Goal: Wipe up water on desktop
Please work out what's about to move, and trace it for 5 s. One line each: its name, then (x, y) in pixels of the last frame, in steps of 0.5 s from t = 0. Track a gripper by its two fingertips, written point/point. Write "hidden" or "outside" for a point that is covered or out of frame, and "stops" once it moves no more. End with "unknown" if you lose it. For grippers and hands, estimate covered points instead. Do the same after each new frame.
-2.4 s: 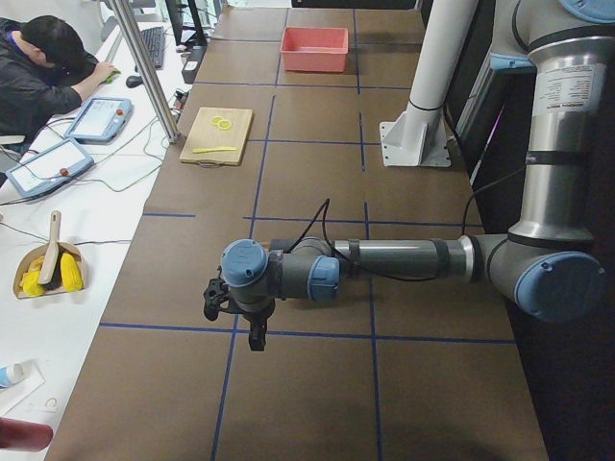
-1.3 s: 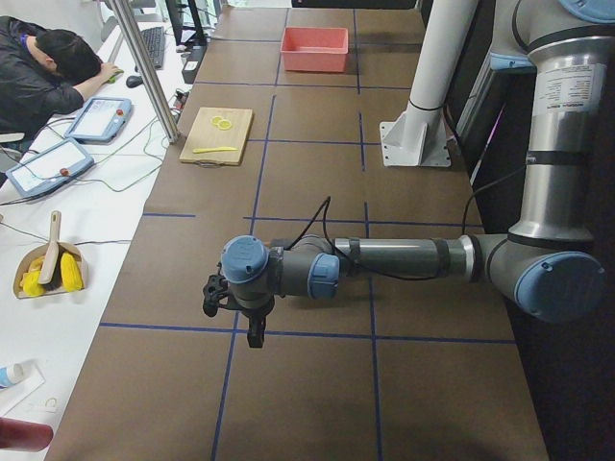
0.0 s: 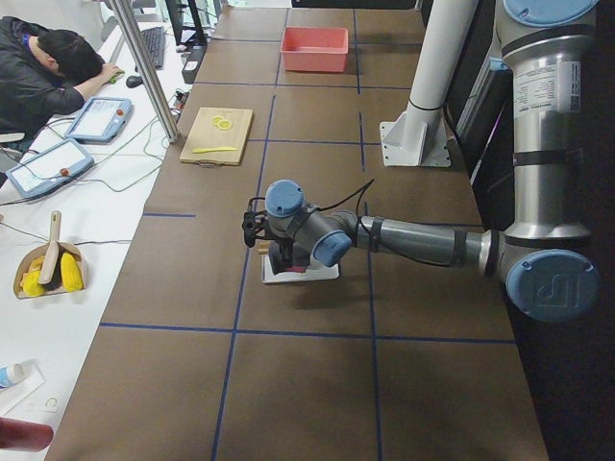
grey and pink cloth: (289, 257) (289, 257) (289, 257) (289, 257) (289, 257) (289, 257) (287, 255) (283, 249) (279, 236) (280, 210) (285, 175)
robot's left gripper: (287, 261)/(286, 232) (296, 261)/(293, 235) (297, 258)/(296, 243) (297, 254)/(296, 249) (297, 253)/(296, 248) (296, 252)/(296, 247) (294, 249)/(294, 247) (290, 245)/(290, 244) (281, 231)/(281, 230) (280, 185)/(280, 184) (280, 149)/(280, 148)

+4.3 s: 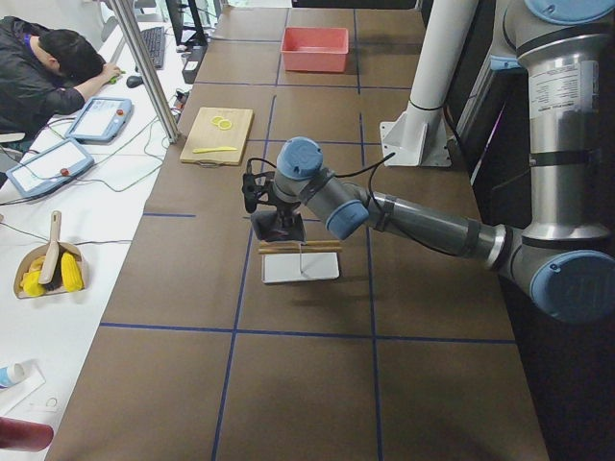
grey and pink cloth: (278, 227) (283, 192) (288, 157) (295, 135) (302, 119) (310, 103) (307, 101) (303, 101) (302, 102) (304, 101) (308, 100)
robot's left gripper: (280, 213)/(280, 212) (278, 162)/(278, 161) (287, 136)/(287, 135) (302, 121)/(302, 120) (314, 100)/(314, 99) (313, 86)/(312, 86) (307, 83)/(307, 82) (302, 89)/(302, 88) (301, 90)/(300, 89) (301, 88)/(301, 87) (309, 87)/(309, 86)
robot's right gripper: (294, 5)/outside (291, 5)/(291, 0) (288, 10)/(287, 4) (287, 12)/(284, 6) (285, 15)/(281, 9) (278, 37)/(269, 31) (289, 67)/(278, 58) (305, 84)/(292, 75) (319, 92)/(305, 83) (328, 98)/(313, 89) (328, 98)/(314, 89)

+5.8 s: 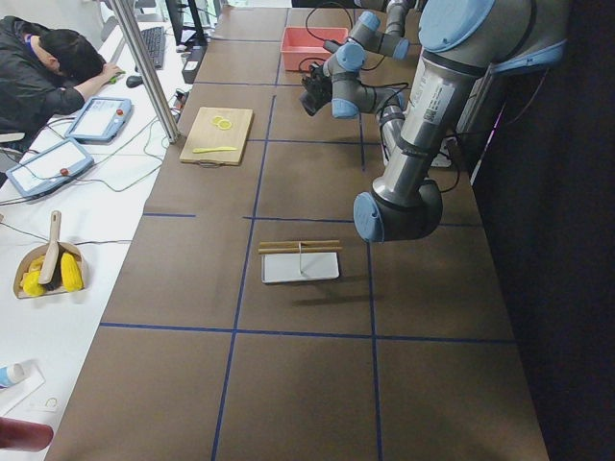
robot's left gripper: (316, 85)/(315, 85) (316, 87)/(315, 86) (315, 87)/(315, 86) (315, 87)/(314, 87) (315, 87)/(314, 87) (319, 93)/(311, 81) (322, 96)/(308, 75) (311, 101)/(297, 80) (308, 111)/(294, 89) (311, 124)/(301, 101) (307, 145)/(303, 123)
robot's right gripper: (327, 98)/(313, 89) (323, 98)/(314, 92) (322, 98)/(314, 93) (319, 95)/(318, 94) (319, 95)/(318, 94) (319, 95)/(318, 94) (319, 94)/(318, 94) (314, 91)/(313, 91) (303, 78)/(302, 77) (300, 63)/(300, 63) (300, 65)/(299, 64)

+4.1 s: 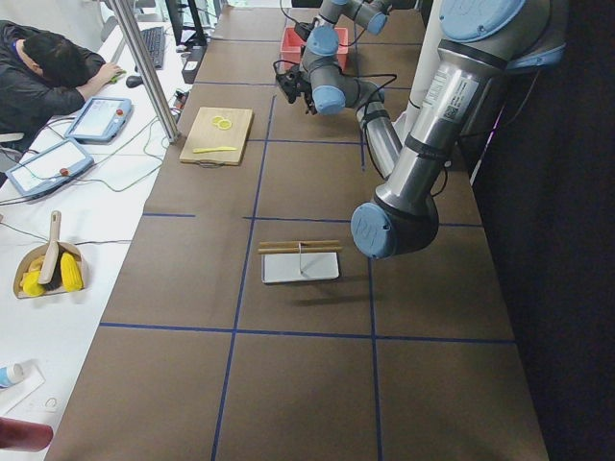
robot's left gripper: (308, 112)/(294, 90) (312, 129)/(303, 106) (303, 151)/(300, 129) (295, 174)/(295, 151) (289, 186)/(290, 162) (289, 187)/(289, 163) (287, 188)/(288, 164) (288, 195)/(290, 170) (282, 231)/(286, 205) (270, 275)/(277, 245) (263, 302)/(272, 271)
robot's right gripper: (302, 74)/(301, 73) (300, 61)/(300, 61) (300, 67)/(299, 66) (299, 74)/(299, 73) (310, 86)/(309, 85) (320, 96)/(319, 96) (331, 103)/(331, 103) (334, 105)/(334, 104) (318, 94)/(318, 93) (300, 80)/(300, 79) (296, 77)/(295, 76)

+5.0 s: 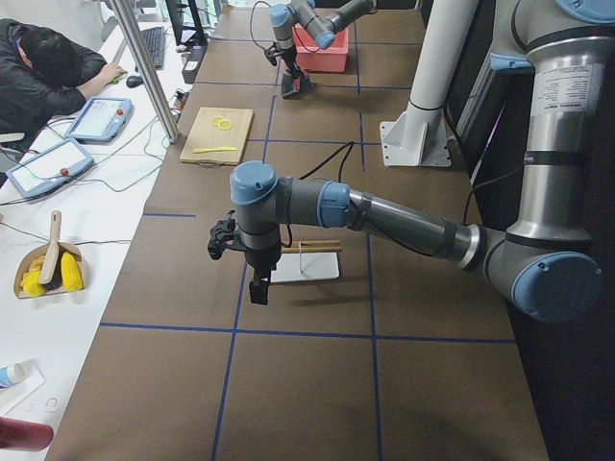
grey and pink cloth: (296, 85) (312, 97) (327, 108) (321, 95) (307, 72) (293, 49) (295, 33) (307, 21) (310, 35) (311, 49) (311, 49)
robot's left gripper: (264, 302)/(272, 270) (259, 308)/(268, 276) (257, 309)/(266, 277) (256, 308)/(265, 276) (256, 308)/(265, 276) (255, 308)/(265, 276) (255, 310)/(265, 278) (257, 324)/(265, 291) (258, 327)/(266, 294) (258, 328)/(265, 294) (254, 336)/(262, 302)
robot's right gripper: (295, 76)/(295, 76) (307, 89)/(307, 88) (331, 103)/(330, 103) (335, 108)/(335, 107) (311, 92)/(311, 92) (289, 54)/(289, 54) (299, 20)/(299, 19) (310, 14)/(310, 13) (311, 17)/(311, 15) (307, 17)/(306, 8) (300, 4)/outside

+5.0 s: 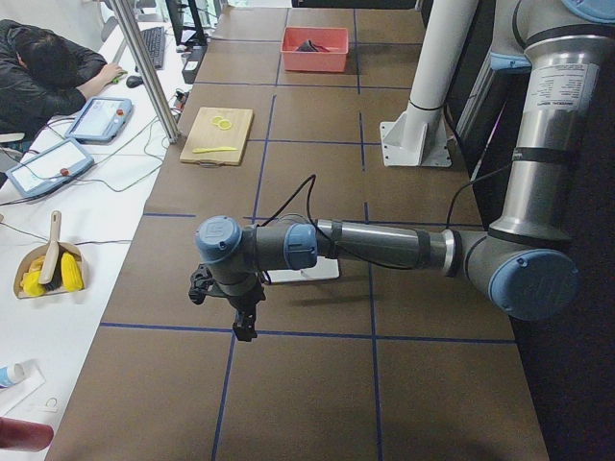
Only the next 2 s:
robot's left gripper: (254, 335)/(262, 301) (259, 345)/(267, 309) stops

